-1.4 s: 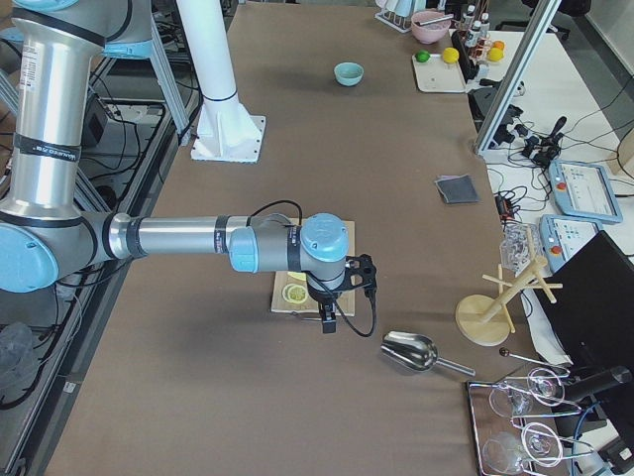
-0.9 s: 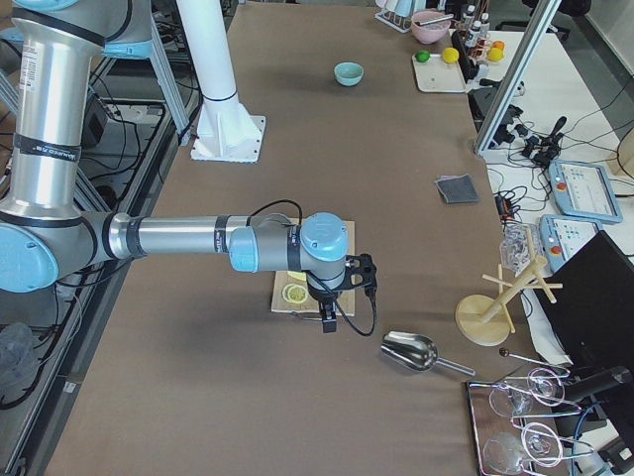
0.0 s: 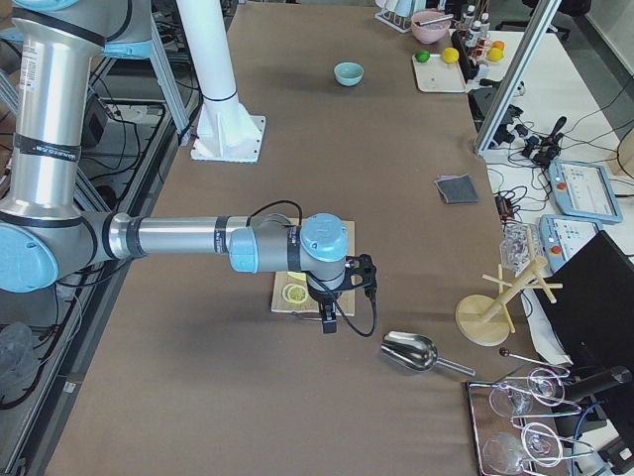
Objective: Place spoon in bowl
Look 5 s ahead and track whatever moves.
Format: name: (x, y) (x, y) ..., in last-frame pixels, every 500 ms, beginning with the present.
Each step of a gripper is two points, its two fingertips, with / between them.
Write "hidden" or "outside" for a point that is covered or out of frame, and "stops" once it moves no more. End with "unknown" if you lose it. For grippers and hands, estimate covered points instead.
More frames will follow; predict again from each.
light green bowl: (349, 74) (349, 74) (349, 74) (349, 74) (349, 74) (349, 74) (349, 74) (349, 74) (348, 75) (348, 76) (345, 93)
robot's left gripper: outside outside outside outside outside (346, 24)/(345, 31) (350, 51)/(347, 59) (353, 60)/(350, 68) (351, 65)/(348, 71) (348, 70)/(348, 70) (345, 84)/(345, 84)
robot's right gripper: (323, 292)/(328, 326) (324, 291)/(329, 325) (324, 291)/(328, 325) (322, 291)/(327, 326) (326, 277)/(329, 310) (326, 251)/(330, 281) (327, 236)/(331, 265) (323, 228)/(328, 256) (322, 224)/(325, 252) (321, 222)/(324, 248) (318, 216)/(320, 239)

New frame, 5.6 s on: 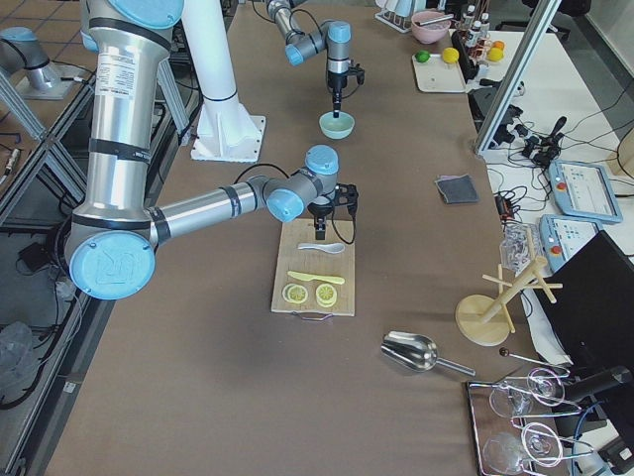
light green bowl: (337, 125) (337, 135) (337, 139) stops
white spoon: (323, 248) (323, 248) (323, 248) (323, 248) (323, 247) (324, 238) (331, 206) (338, 170) (336, 153) (334, 136) (332, 136)
robot's left gripper: (334, 117)/(334, 118) (335, 128)/(335, 129) (334, 131)/(334, 131) (334, 129)/(334, 132) (337, 124)/(337, 133) (339, 118)/(339, 128) (342, 98)/(342, 107) (349, 78)/(346, 87) (354, 67)/(351, 76) (355, 66)/(352, 75) (357, 63)/(354, 72)
robot's right gripper: (319, 217)/(319, 238) (323, 219)/(322, 239) (322, 227)/(320, 246) (319, 235)/(317, 251) (317, 242)/(316, 250) (317, 241)/(316, 245) (329, 205)/(328, 209) (333, 156)/(333, 160) (331, 130)/(331, 134) (328, 131)/(329, 135) (334, 128)/(335, 143)

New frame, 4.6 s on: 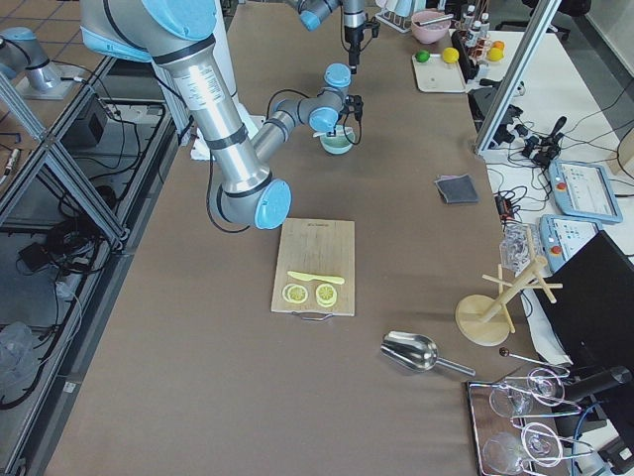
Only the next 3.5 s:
robot's left gripper: (355, 66)/(352, 75) (357, 62)/(354, 71) (360, 40)/(356, 49) (358, 12)/(352, 20) (347, 1)/(342, 9) outside/(343, 4) stops
robot's right gripper: (329, 132)/(329, 136) (337, 127)/(337, 145) (361, 160)/(363, 183) (364, 248)/(372, 275) (347, 309)/(353, 344) (332, 327)/(338, 364) stops

